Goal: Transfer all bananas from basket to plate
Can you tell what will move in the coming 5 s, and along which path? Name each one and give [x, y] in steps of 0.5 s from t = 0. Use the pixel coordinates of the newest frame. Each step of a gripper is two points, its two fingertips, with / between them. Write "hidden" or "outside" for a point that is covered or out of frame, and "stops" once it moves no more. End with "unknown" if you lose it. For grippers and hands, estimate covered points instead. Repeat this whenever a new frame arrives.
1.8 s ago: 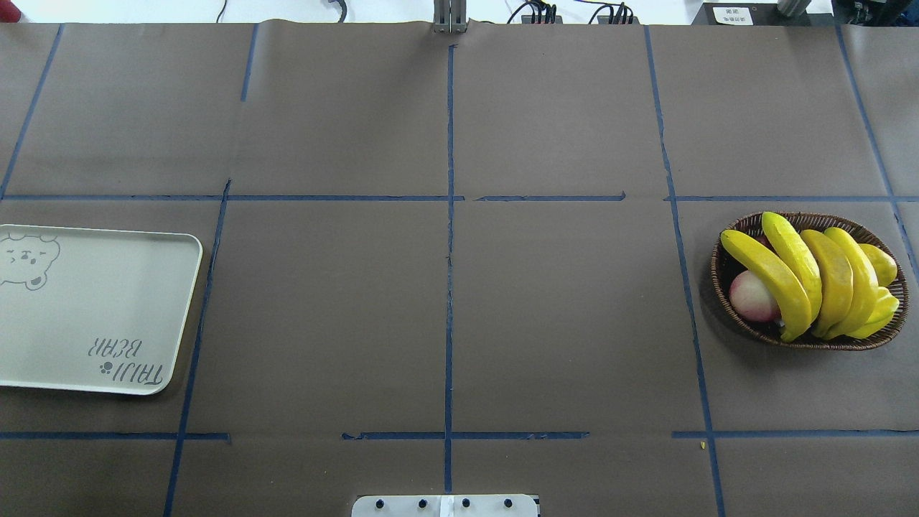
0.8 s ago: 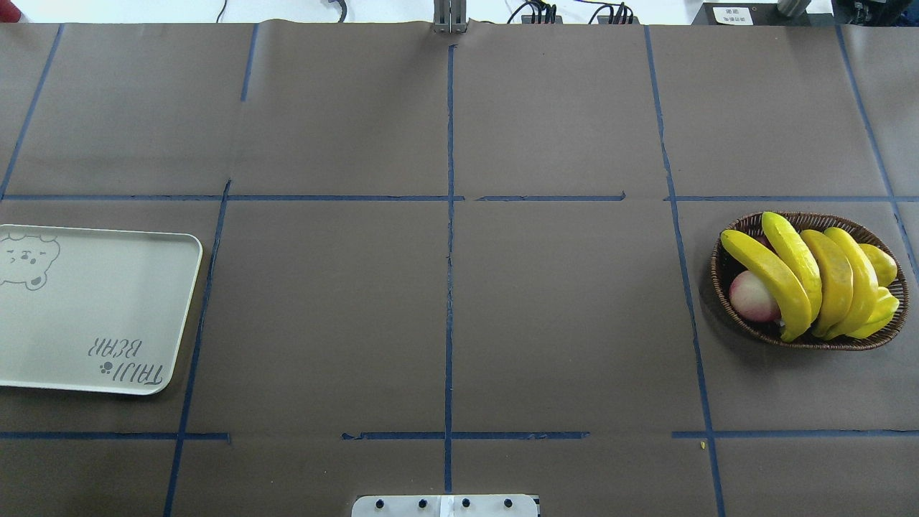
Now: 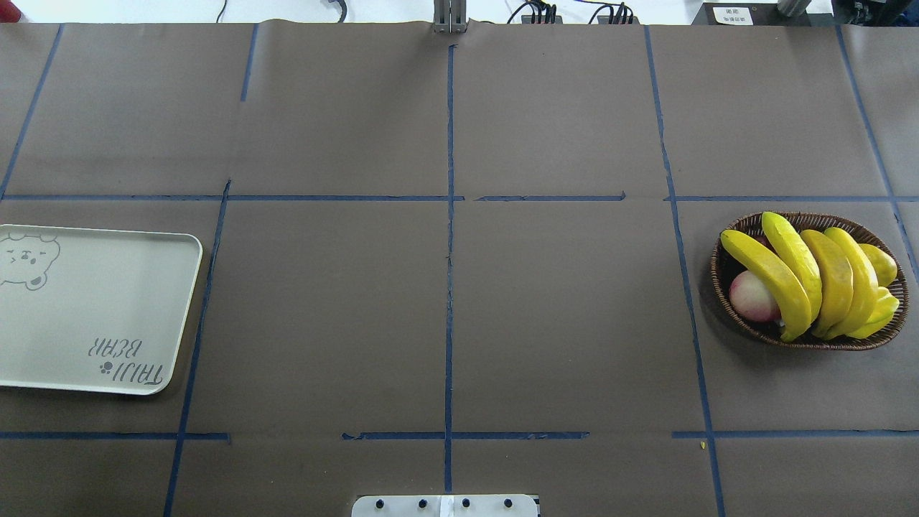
smooth yellow banana: [775, 279] [775, 279] [775, 279] [775, 279] [775, 279] [775, 279] [774, 279] [773, 279] [778, 276] [778, 254] [675, 214]
robot's right gripper: outside outside [907, 185]/outside [821, 190]/[876, 178] [774, 228]/[829, 213] [761, 275]/[813, 255] [753, 298]/[800, 278] [758, 298]/[795, 283] [772, 296]/[792, 288] [770, 267]/[791, 260] [658, 212]/[680, 216]

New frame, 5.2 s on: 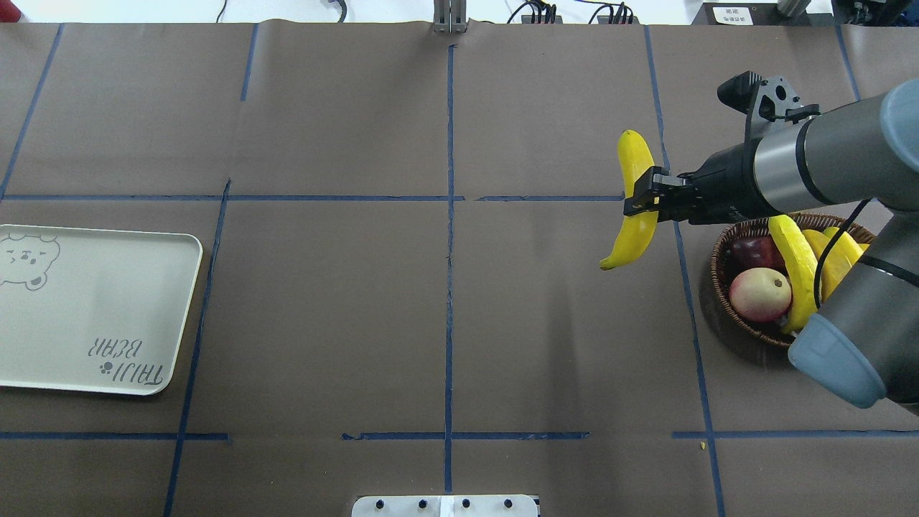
smooth yellow banana: [638, 200] [541, 243] [433, 304] [421, 305] [414, 305] [414, 304] [414, 302] [417, 304] [402, 294] [300, 282] [145, 274]
robot's left gripper: outside [99, 158]/[137, 127] [272, 184]/[304, 136] [377, 230]/[412, 181] [414, 275]/[452, 232] [422, 282]/[456, 244] [412, 283]/[444, 247] [423, 274]/[437, 259] [415, 267]/[428, 253] [328, 232]/[341, 219] [111, 229]/[125, 222]
robot's right gripper: [624, 209]/[644, 216] [521, 260]/[539, 267] [418, 320]/[438, 325] [403, 324]/[423, 329] [398, 322]/[419, 327] [398, 319]/[419, 324] [400, 317]/[420, 322] [400, 317]/[421, 322] [392, 315]/[445, 328] [424, 281]/[480, 298] [534, 224]/[591, 238]

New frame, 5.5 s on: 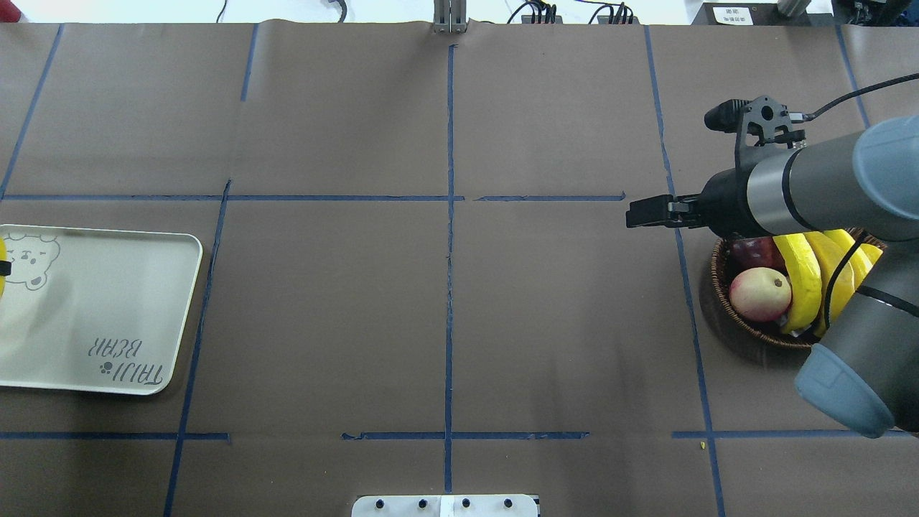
smooth yellow banana: [1, 267] [6, 277] [10, 287] [14, 296] stops
robot's left gripper: outside/[10, 267] outside/[6, 270] outside/[18, 262] outside/[33, 252] [15, 252]/[58, 236] [22, 245]/[65, 229] [26, 241]/[69, 225] stops
robot's right gripper: [626, 220]/[682, 221] [651, 213]/[707, 213] [671, 209]/[726, 208] [703, 217]/[758, 212] [793, 247]/[849, 237] [819, 256]/[876, 257] [830, 268]/[876, 271] [823, 279]/[861, 281] [824, 283]/[854, 284] stops

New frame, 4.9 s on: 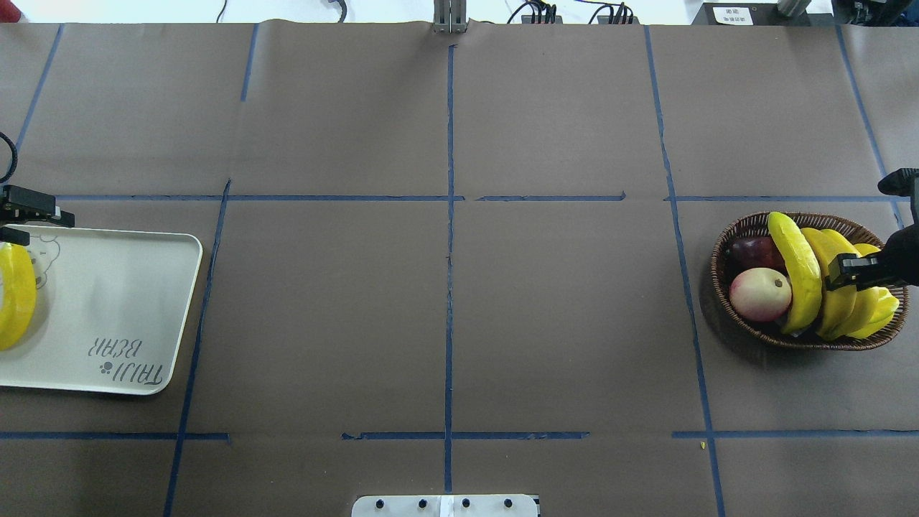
golden yellow banana: [836, 279] [875, 249] [873, 216] [755, 192] [631, 190] [557, 222] [484, 255] [430, 279] [427, 279] [414, 274] [372, 253]
robot's left gripper: [29, 239]/[71, 223] [32, 237]/[74, 220] [52, 227]/[93, 208] [164, 200]/[201, 170] [246, 174]/[276, 127] [327, 194]/[359, 144] [378, 230]/[414, 184] [408, 256]/[446, 214] [422, 256]/[446, 230] [419, 249]/[432, 236] [373, 226]/[385, 212]
robot's right gripper: [828, 284]/[851, 285] [869, 260]/[895, 262] [883, 224]/[907, 227] [776, 175]/[796, 185] [575, 209]/[594, 220] [440, 284]/[462, 291] [421, 292]/[444, 298] [420, 294]/[443, 299] [419, 294]/[442, 300] [410, 290]/[446, 299] [404, 280]/[462, 295]

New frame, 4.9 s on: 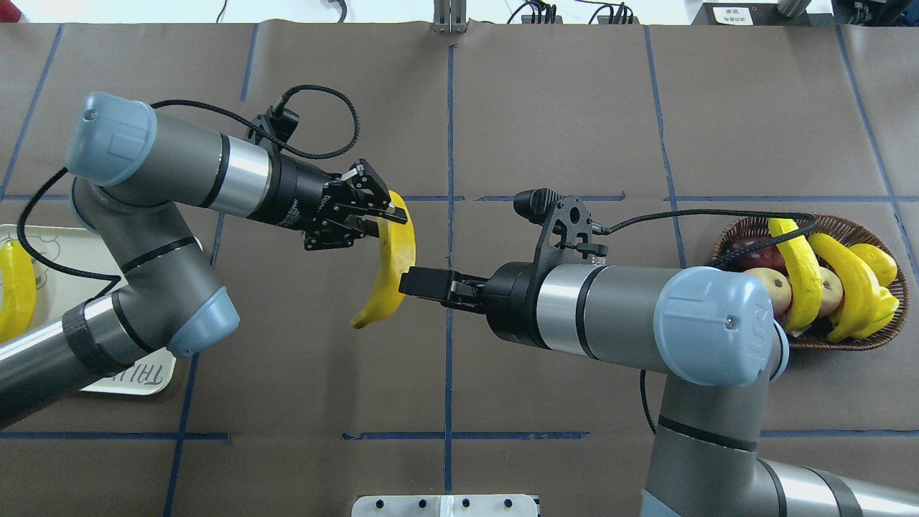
golden yellow banana: [391, 261] [234, 241] [99, 275] [87, 292] [93, 296] stops
robot's left gripper: [392, 233]/[405, 219] [244, 214]/[256, 204] [89, 253]/[104, 249] [42, 271]/[76, 263] [44, 269]/[86, 256] [138, 239]/[168, 208] [167, 239]/[198, 207] stops
robot's right gripper: [403, 283]/[461, 298] [424, 254]/[481, 271] [465, 217]/[522, 234] [484, 207]/[540, 224] [582, 169]/[636, 193] [738, 199]/[790, 219] [797, 258]/[848, 276] [772, 298]/[825, 310] [782, 305]/[836, 317] [780, 300]/[834, 311] [787, 293]/[828, 302]

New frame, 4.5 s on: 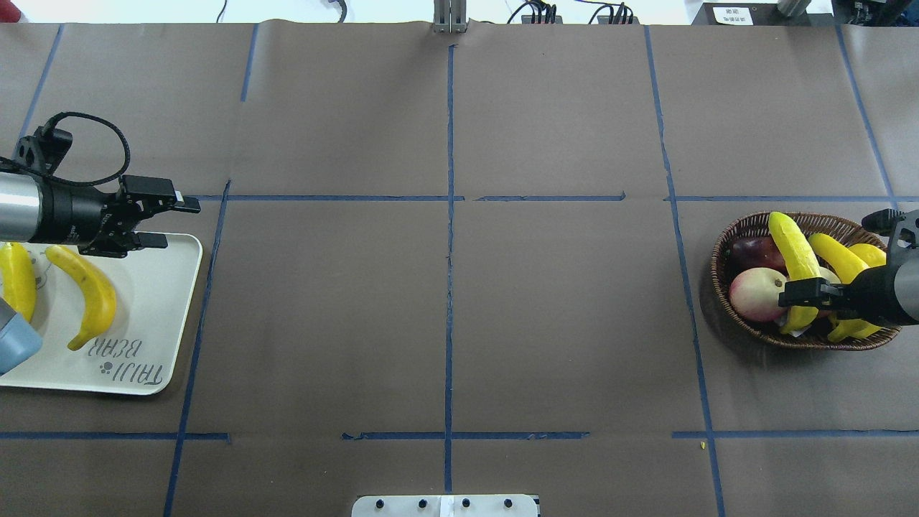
bright lemon-yellow banana: [801, 269] [806, 265] [812, 262] [759, 228] [683, 188] [531, 211] [466, 230] [443, 246] [429, 256] stops
robot's left gripper: [168, 240]/[199, 208] [166, 241]/[197, 209] [166, 241]/[197, 209] [166, 241]/[196, 209] [179, 239]/[210, 206] [242, 214]/[266, 169] [319, 205]/[340, 150] [393, 231]/[418, 175] [427, 261]/[455, 207] [443, 253]/[458, 224] [441, 243]/[451, 222]
robot's right gripper: [780, 300]/[835, 312] [786, 293]/[829, 303] [800, 287]/[820, 292] [793, 257]/[812, 263] [673, 204]/[689, 214] [506, 226]/[523, 237] [431, 269]/[450, 278] [417, 283]/[436, 291] [411, 288]/[431, 296] [412, 288]/[432, 296] [404, 281]/[447, 299]

